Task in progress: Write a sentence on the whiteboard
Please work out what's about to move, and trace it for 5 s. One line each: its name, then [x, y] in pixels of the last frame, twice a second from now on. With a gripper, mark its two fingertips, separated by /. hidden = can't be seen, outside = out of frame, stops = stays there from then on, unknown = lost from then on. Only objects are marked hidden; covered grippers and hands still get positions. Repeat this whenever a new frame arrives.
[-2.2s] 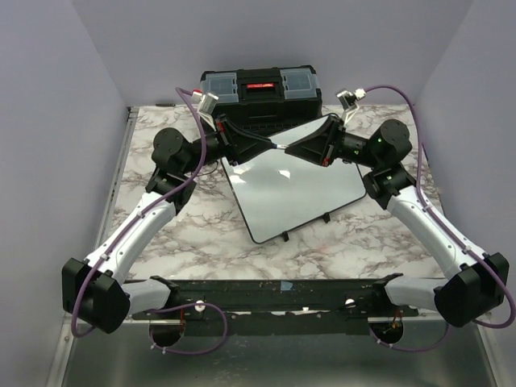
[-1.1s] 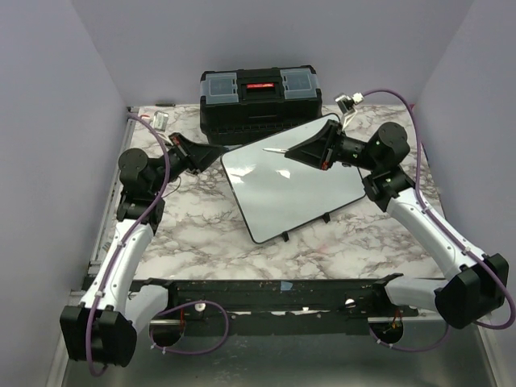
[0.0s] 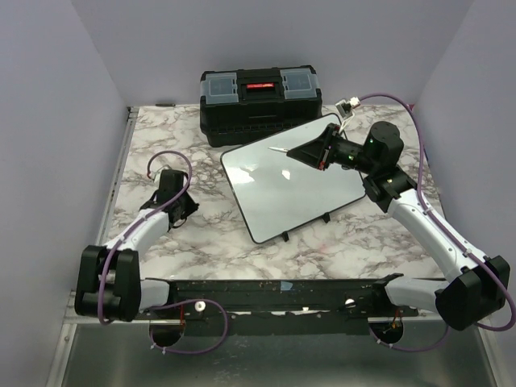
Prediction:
white marker: [288, 152] [289, 153] [289, 154] [291, 155] [293, 155] [297, 159] [297, 163] [298, 166] stops
robot's left gripper: [192, 207]/[195, 205] [195, 209]/[198, 207] [190, 212]/[202, 203] [181, 206]/[201, 190] [166, 194]/[189, 181] [175, 173]/[200, 169] [194, 147]/[217, 150] [208, 133]/[228, 135] [217, 130]/[236, 137] [222, 130]/[238, 138] [227, 136]/[241, 142]
robot's right gripper: [288, 152]/[289, 152] [289, 154]/[290, 154] [290, 155]/[290, 155] [291, 156]/[292, 155] [294, 156]/[295, 156] [299, 160]/[300, 159] [298, 164]/[299, 163] [298, 166]/[299, 166] [300, 167]/[301, 167] stops

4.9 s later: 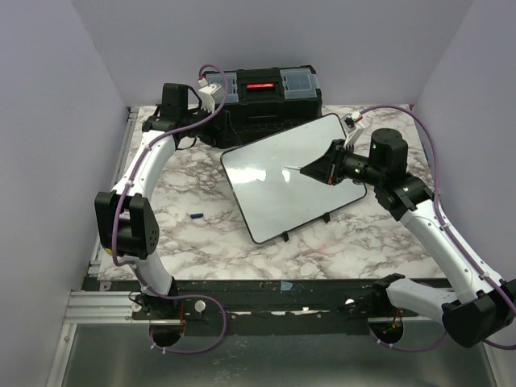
white marker: [301, 168] [300, 168] [300, 169] [300, 170] [300, 171] [301, 172] [297, 174] [277, 182] [268, 194] [263, 188] [259, 178]
robot's left gripper: [226, 135]/[241, 142] [234, 141]/[245, 146] [243, 147]/[250, 150] [246, 153]/[252, 155] [250, 154]/[253, 155] stops
robot's right gripper: [302, 169]/[303, 169] [301, 170]/[302, 169] [301, 170]/[302, 169] [301, 171]/[302, 171] [301, 172]/[302, 172] [302, 173]/[303, 172] [301, 174]/[302, 173] [275, 182]/[277, 182] [263, 195]/[265, 194] [261, 186]/[263, 185] [258, 178]/[260, 178]

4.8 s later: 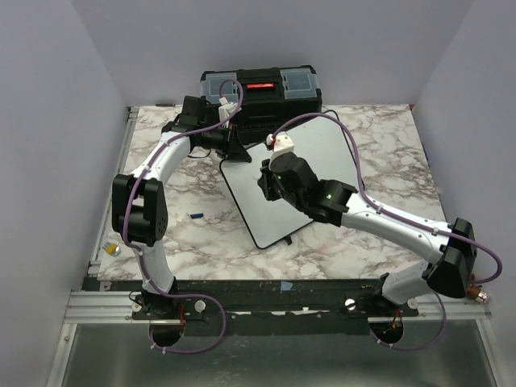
white marker: [262, 182] [255, 171] [248, 169] [245, 170] [244, 179] [248, 182] [248, 188] [244, 185] [248, 179] [260, 175] [261, 177]
robot's right gripper: [260, 181]/[262, 180] [252, 176]/[254, 175] [244, 174]/[246, 174] [241, 176]/[243, 175] [242, 181]/[243, 180] [246, 181]/[248, 181] [249, 187]/[251, 187] [240, 186]/[242, 185] [249, 171]/[251, 170] [258, 173]/[260, 172] [261, 175]/[263, 175]

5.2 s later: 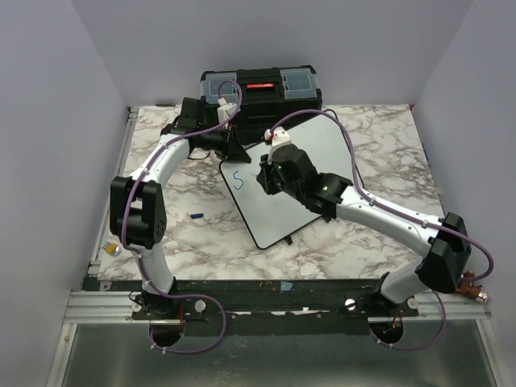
robot's right gripper: [259, 177]/[261, 176] [250, 177]/[251, 176] [250, 176]/[252, 176] [252, 183]/[254, 183] [252, 186]/[254, 185] [251, 177]/[254, 176] [252, 173]/[254, 172] [257, 180]/[259, 180] [258, 175]/[260, 175] [258, 170]/[261, 169] [264, 178]/[266, 178]

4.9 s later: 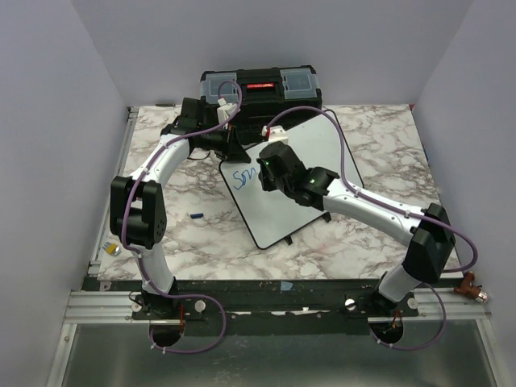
white marker: [262, 177] [266, 181] [274, 175] [270, 171] [268, 169] [268, 174] [270, 174] [265, 166] [265, 164] [268, 164] [277, 156]
robot's right gripper: [262, 175]/[264, 174] [266, 180]/[268, 179] [273, 173]/[275, 172] [269, 169]/[271, 169] [267, 166]/[269, 166] [267, 173]/[269, 172] [268, 174]/[270, 174] [263, 162]/[265, 161] [263, 161]/[265, 161] [266, 162]/[268, 162] [279, 152]/[281, 151]

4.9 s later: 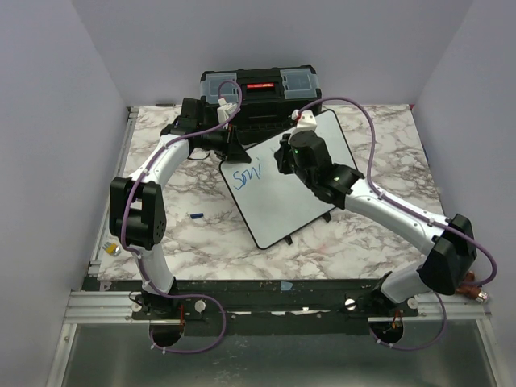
white marker: [277, 156] [276, 155] [273, 158] [273, 166] [276, 175] [278, 175] [280, 162] stops
robot's right gripper: [278, 153]/[280, 153] [275, 152]/[277, 152] [271, 153]/[273, 153] [272, 165]/[274, 164] [275, 175]/[276, 175] [279, 174]/[281, 174] [279, 158]/[281, 157] [280, 161]/[282, 161] [278, 165]/[280, 164] [279, 165]/[281, 165] [283, 163]/[285, 163]

